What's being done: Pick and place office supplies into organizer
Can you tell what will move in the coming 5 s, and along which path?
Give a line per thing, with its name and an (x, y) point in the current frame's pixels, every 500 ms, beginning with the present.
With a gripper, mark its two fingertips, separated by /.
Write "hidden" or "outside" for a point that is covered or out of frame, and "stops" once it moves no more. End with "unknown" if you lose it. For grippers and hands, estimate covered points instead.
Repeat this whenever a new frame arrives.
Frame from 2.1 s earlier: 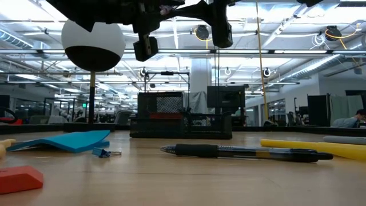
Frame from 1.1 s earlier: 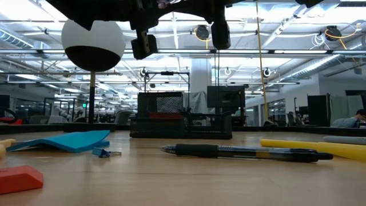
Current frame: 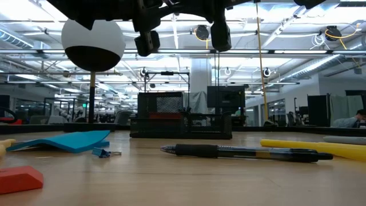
grey marker with pink cap: (170, 3) (174, 2) (183, 2) (186, 2) (190, 2) (178, 4) (182, 10) (189, 19) (188, 32) (184, 48) (181, 67)
robot's left gripper: (180, 12)/outside (182, 19)/outside (175, 9)/outside outside outside outside (145, 0)/outside (141, 2)/outside stops
robot's right gripper: (167, 4)/(167, 0) outside outside outside outside outside (173, 4)/(173, 4) (188, 21)/(188, 21) (184, 33)/(184, 34) (181, 48)/(181, 49) (180, 68)/(180, 69)

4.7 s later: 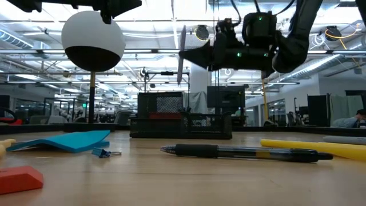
grey marker with pink cap: (182, 55) (180, 74) (177, 84) (162, 113) stops
robot's right gripper: (180, 56)/(181, 57) (180, 73)/(180, 74) (179, 75)/(180, 76) (179, 74)/(180, 76) (180, 57)/(181, 59) (187, 31)/(186, 32) (204, 11)/(205, 11) (224, 0)/(226, 1) (237, 1)/(238, 3) (276, 21)/(276, 25) (342, 47)/(342, 51)

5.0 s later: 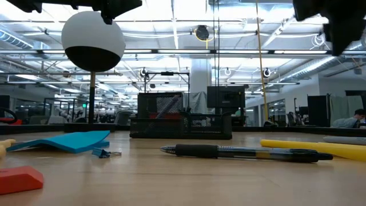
grey marker with purple cap: (359, 141) (359, 141) (359, 141) (359, 141) (359, 141) (359, 141) (360, 141) (361, 141) (361, 141) (360, 140) (347, 127)
robot's right gripper: (342, 47)/(342, 51) (365, 65)/(365, 69) outside outside outside outside outside outside outside outside outside

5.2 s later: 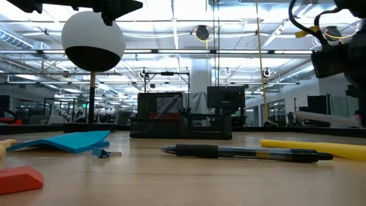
grey marker with purple cap: (341, 121) (278, 75) (230, 23) (210, 13) (183, 66) (161, 111) (161, 120) stops
robot's left gripper: (142, 4)/outside (142, 4)/outside (142, 1)/outside outside outside outside (176, 2)/outside (174, 11)/outside (166, 20)/(166, 8) stops
robot's right gripper: outside (281, 72)/(281, 75) (229, 27)/(229, 29) (208, 23)/(208, 25) (197, 1)/(197, 3) (197, 1)/(197, 1) (199, 23)/(199, 23) (195, 68)/(195, 70) (191, 92)/(194, 94) (187, 100)/(189, 103) (182, 108)/(185, 110)

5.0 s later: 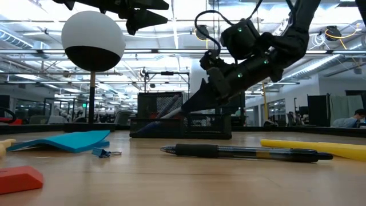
grey marker with purple cap: (161, 120) (157, 120) (157, 120) (157, 120) (157, 120) (157, 116) (159, 105) (162, 90) (162, 72) (161, 51) (164, 41)
robot's left gripper: (166, 20)/(166, 8) (166, 20)/(166, 8) (166, 20)/(166, 8) (166, 20)/(166, 8) (166, 20)/(166, 8) (166, 20)/(166, 8) (166, 20)/(166, 8) (161, 16)/(162, 4) (150, 16)/(150, 4) (148, 14)/(149, 3) (148, 4)/outside
robot's right gripper: (182, 108)/(185, 110) (179, 108)/(181, 110) (179, 108)/(180, 109) (179, 107)/(180, 107) (180, 108)/(180, 108) (179, 106)/(179, 107) (181, 93)/(181, 93) (182, 77)/(183, 78) (183, 62)/(183, 63) (186, 39)/(186, 40) (185, 32)/(185, 33)

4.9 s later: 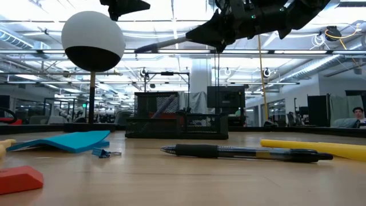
grey marker with purple cap: (163, 44) (167, 31) hidden hidden hidden hidden hidden hidden hidden hidden hidden
robot's left gripper: (149, 5)/outside outside outside outside outside outside outside outside outside outside outside
robot's right gripper: (186, 35)/(186, 37) (190, 25)/(190, 26) (211, 2)/(211, 4) outside outside outside outside outside outside outside outside

